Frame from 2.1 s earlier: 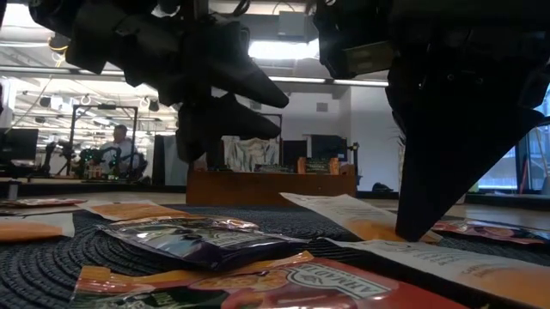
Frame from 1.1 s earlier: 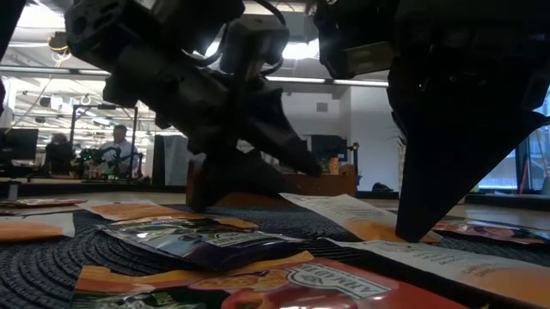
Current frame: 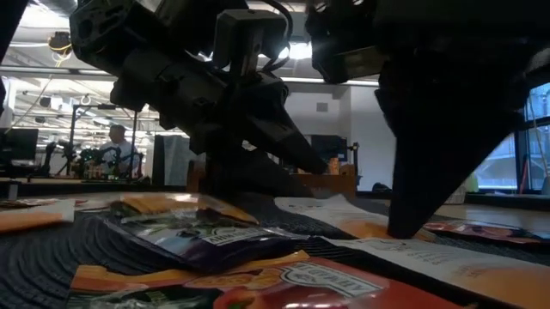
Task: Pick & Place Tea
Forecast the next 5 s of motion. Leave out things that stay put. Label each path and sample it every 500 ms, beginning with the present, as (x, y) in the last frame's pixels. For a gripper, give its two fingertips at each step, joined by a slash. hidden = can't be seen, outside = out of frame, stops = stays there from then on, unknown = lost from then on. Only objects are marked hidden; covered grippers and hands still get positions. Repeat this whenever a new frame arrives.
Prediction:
white and orange tea packet: (348, 217) (333, 215) (327, 217) (323, 214) (326, 209) (309, 170) (258, 126) (223, 139) (222, 155) (225, 161) (228, 170)
red and orange tea packet: (483, 232) (475, 232) (474, 231) (474, 231) (475, 232) (468, 229) stops
dark purple tea packet: (205, 236) (196, 227) (190, 228) (184, 231) (185, 230) (181, 228) stops
white and orange tea packet: (457, 270) (449, 269) (437, 268) (429, 268) (429, 269) (416, 267) (409, 266) stops
red and orange tea packet: (254, 289) (241, 286) (210, 281) (193, 279) (192, 279) (175, 277) stops
robot's left gripper: (308, 198)/(319, 173) (301, 207)/(313, 185) (298, 211)/(308, 194) (290, 216)/(297, 205) (302, 196)/(302, 196) (310, 136)/(310, 136) (238, 87)/(238, 87) (219, 121)/(219, 121) (218, 139)/(218, 139) (220, 138)/(220, 138) (224, 129)/(224, 128)
robot's right gripper: (387, 239)/(390, 234) (376, 237)/(380, 232) (375, 237)/(380, 232) (371, 235)/(376, 231) (371, 236)/(376, 231) (375, 228)/(380, 224) (395, 187)/(399, 186) (360, 184)/(365, 183) (355, 184)/(361, 183) (355, 184)/(361, 183) (358, 170)/(366, 172)

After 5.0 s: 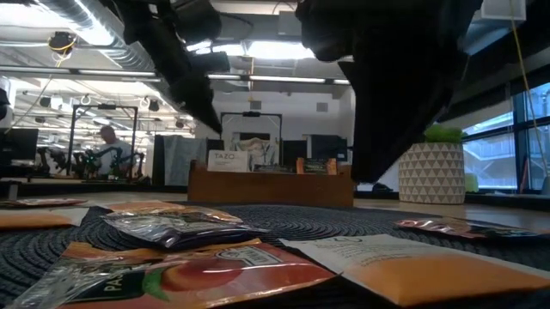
red and orange tea packet: (464, 228) (464, 228) (464, 228) (464, 228) (464, 228) (463, 228) (456, 227) (447, 227) stops
dark purple tea packet: (179, 227) (179, 227) (179, 227) (179, 227) (179, 227) (179, 227) (176, 227) (168, 227) stops
white and orange tea packet: (409, 266) (409, 266) (409, 266) (409, 266) (409, 266) (410, 266) (407, 266) (400, 264) (400, 264) (399, 265) (394, 265)
red and orange tea packet: (174, 276) (174, 276) (174, 276) (174, 276) (174, 276) (174, 276) (171, 276) (165, 276) (165, 276) (162, 276) (153, 276)
robot's left gripper: (222, 132)/(222, 132) (267, 15)/(265, 1) (381, 77)/(390, 61) (410, 176)/(423, 167) (406, 182)/(420, 174) (400, 218)/(414, 212) (387, 231)/(402, 227) (377, 235)/(390, 233) (376, 241)/(390, 238) stops
robot's right gripper: (358, 177)/(365, 177) (452, 53)/(451, 65) outside outside outside outside outside outside (486, 169)/outside (446, 177)/(512, 224) (466, 204)/(539, 249)

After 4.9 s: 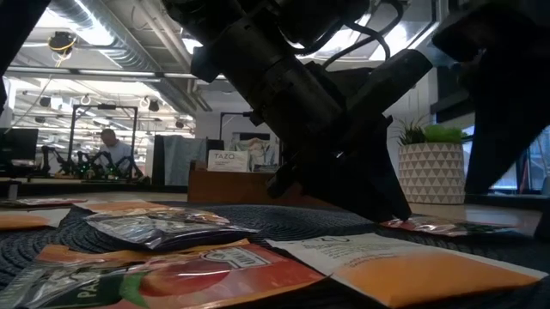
red and orange tea packet: (447, 227) (447, 212) (449, 225) (447, 223) (447, 223) (459, 192) (472, 162) (438, 93) (343, 104) (317, 132) (318, 146)
dark purple tea packet: (165, 228) (159, 227) (160, 232) (160, 232) (160, 232) (152, 232) (145, 232) stops
white and orange tea packet: (398, 266) (370, 256) (400, 271) (400, 271) (400, 271) (392, 273) (385, 274) stops
red and orange tea packet: (156, 277) (133, 271) (150, 281) (150, 281) (150, 281) (138, 282) (125, 283) (120, 283) stops
robot's left gripper: (377, 243)/(392, 239) (377, 243)/(392, 239) (378, 244)/(393, 240) (378, 245)/(393, 240) (378, 245)/(393, 240) (384, 239)/(399, 234) (405, 131)/(419, 119) outside outside (204, 33)/(202, 20) (214, 57)/(213, 47)
robot's right gripper: (467, 198)/(540, 244) (448, 212)/(503, 253) (475, 210)/(513, 235) (448, 206)/(483, 229) (459, 213)/(481, 227) (472, 221)/(477, 223) (502, 194)/(503, 195) (447, 64)/(446, 64) (349, 94)/(349, 94) (325, 129)/(325, 129) (325, 144)/(325, 143)

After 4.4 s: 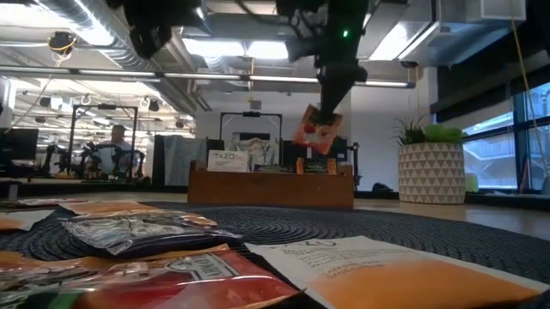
red and orange tea packet: (317, 130) (318, 144) (319, 158) (320, 170) (320, 178) stops
robot's left gripper: (202, 20)/(201, 5) (212, 55)/(211, 45) (216, 60)/(216, 51) (217, 60)/(216, 51) (262, 17)/(260, 2) outside outside outside outside outside outside
robot's right gripper: (325, 120)/(325, 120) (325, 144)/(325, 143) (326, 149)/(325, 148) (331, 146)/(327, 141) (352, 80)/(354, 82) outside outside outside outside outside outside

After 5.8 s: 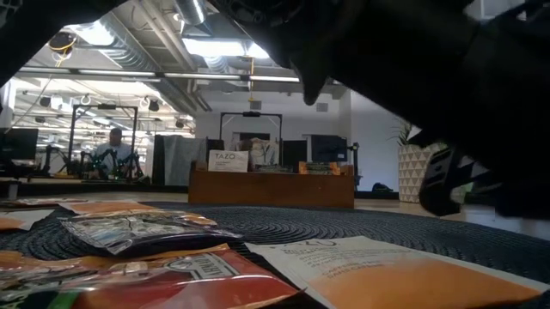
dark purple tea packet: hidden hidden hidden hidden hidden hidden (400, 58) (348, 92) (275, 142) (271, 159) (272, 170)
robot's left gripper: outside outside outside outside outside outside (343, 68)/(356, 66) (249, 13)/outside (219, 13)/outside (211, 25)/(212, 11) (211, 26)/(211, 12)
robot's right gripper: outside outside outside outside outside outside (482, 61)/(482, 62) (329, 52)/(330, 52) (283, 133)/(283, 133) (281, 146)/(281, 146) (281, 158)/(281, 158)

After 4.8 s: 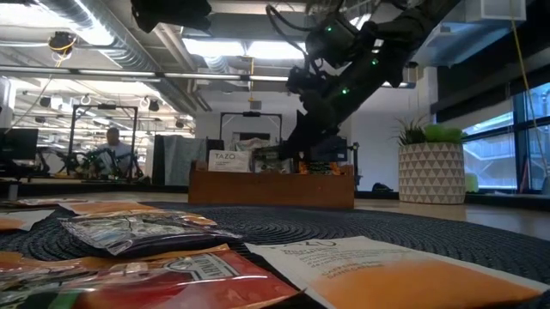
dark purple tea packet: (272, 168) (273, 173) (273, 178) (273, 180) (273, 180) (273, 180) (273, 180) (273, 180) hidden (273, 180) (273, 180)
dark purple tea packet: (142, 233) (142, 233) (142, 233) (142, 231) (144, 228) (148, 226) (162, 223) (179, 219) (176, 196) (168, 146) hidden
white and orange tea packet: (382, 275) (382, 275) (382, 275) (382, 275) (382, 275) (382, 274) (375, 270) (357, 269) (327, 270) stops
red and orange tea packet: (120, 283) (120, 283) (120, 283) (120, 283) (120, 283) (121, 283) (128, 278) (120, 276) (92, 276) (86, 275) (86, 275)
robot's left gripper: (211, 26)/(211, 12) (211, 26)/(212, 12) (213, 24)/(214, 10) outside (161, 137)/(161, 118) (114, 228)/(114, 223) (131, 220)/(135, 215) (147, 216)/(155, 210) (145, 216)/(154, 210) (153, 74)/(162, 53) outside
robot's right gripper: (280, 157)/(281, 157) (284, 162)/(285, 163) (279, 130)/(286, 132) (284, 49)/(283, 72) (273, 14)/(271, 65) (238, 154)/(254, 193) (231, 157)/(251, 199) (216, 174)/(238, 214) (219, 198)/(222, 203) (216, 127)/(217, 128) outside

